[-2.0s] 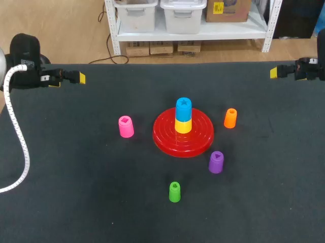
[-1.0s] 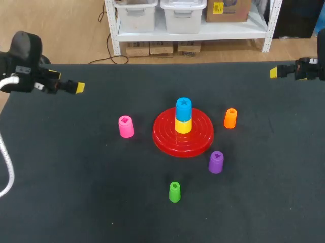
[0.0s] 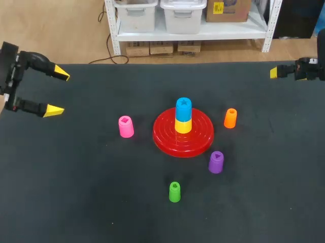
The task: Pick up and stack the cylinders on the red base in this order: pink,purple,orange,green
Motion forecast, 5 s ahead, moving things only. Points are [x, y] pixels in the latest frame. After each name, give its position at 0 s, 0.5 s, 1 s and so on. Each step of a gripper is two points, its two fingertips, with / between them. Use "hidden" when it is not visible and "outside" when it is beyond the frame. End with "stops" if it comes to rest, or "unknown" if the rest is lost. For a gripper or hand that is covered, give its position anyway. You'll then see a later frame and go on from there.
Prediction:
robot's left gripper: [68, 78]/[63, 109] [69, 84]/[64, 109] [67, 91]/[60, 116] [63, 88]/[59, 113] stops
robot's right gripper: [273, 75]/[296, 77] [273, 75]/[296, 77] [273, 75]/[296, 77] [273, 75]/[296, 77] [259, 63]/[281, 57] [217, 76]/[235, 55] [210, 75]/[220, 49] [162, 106]/[160, 79] [158, 103]/[152, 80] [136, 117]/[126, 91] [131, 130]/[121, 106]

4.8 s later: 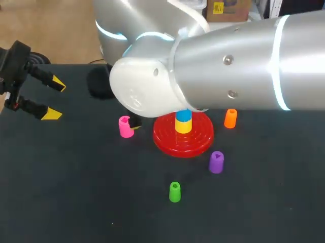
pink cylinder: [126, 127] [126, 127] [126, 127] [126, 127] [126, 127] [126, 127] [126, 127] [126, 127] [125, 115] [134, 87] [161, 86]
robot's right gripper: [134, 126]/[124, 101] [129, 129]/[119, 107] [128, 125]/[118, 103] [129, 130]/[120, 109] [129, 134]/[120, 115] [130, 135]/[121, 115] [130, 135]/[121, 116] [128, 130]/[124, 121] [125, 124]/[121, 116] [134, 91]/[131, 82] [160, 89]/[159, 81]

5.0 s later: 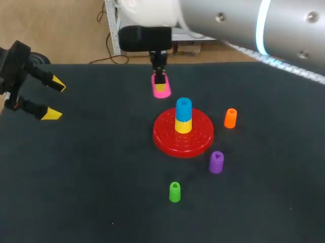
pink cylinder: [161, 86] [181, 93] [182, 94] [183, 94] [183, 95] stops
robot's right gripper: [160, 89]/[159, 81] [180, 97]/[181, 88] [183, 99]/[183, 90] [183, 100]/[184, 90] [183, 101]/[183, 91] [185, 102]/[185, 93] [184, 100]/[184, 91] [182, 103]/[182, 94] [182, 104]/[183, 93] [185, 102]/[186, 78] [220, 122]/[224, 98]

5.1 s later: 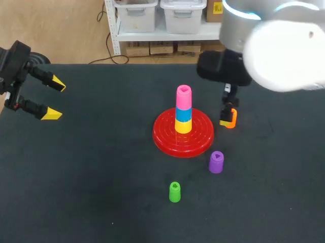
purple cylinder: [216, 162] [216, 162] [216, 162] [216, 162] [216, 162] [216, 162] [216, 162] [216, 162] [216, 163] [213, 154] [207, 116]
robot's right gripper: [224, 123]/[228, 99] [226, 134]/[229, 109] [220, 160]/[219, 132] [218, 169]/[217, 142] [216, 174]/[216, 148] [213, 177]/[214, 152] [216, 174]/[217, 149] [216, 174]/[217, 149] [216, 165]/[216, 156] [214, 160]/[214, 151] [209, 121]/[208, 111]

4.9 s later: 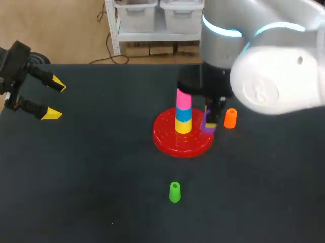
purple cylinder: [209, 121] [194, 83] [183, 75] [182, 81] [182, 85] stops
robot's right gripper: [210, 128]/[209, 118] [196, 88]/[195, 78] [184, 79]/[183, 70] [183, 84]/[182, 75] [183, 87]/[182, 79] stops

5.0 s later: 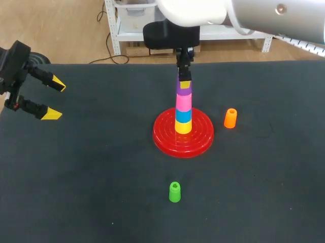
robot's right gripper: [185, 86]/[184, 78] [185, 86]/[184, 79] [185, 88]/[184, 80] [185, 89]/[185, 82] [183, 93]/[181, 75] [201, 89]/[202, 66] [223, 104]/[227, 81] [231, 121]/[235, 100] [229, 127]/[233, 107] [233, 124]/[236, 105] [230, 126]/[232, 108]

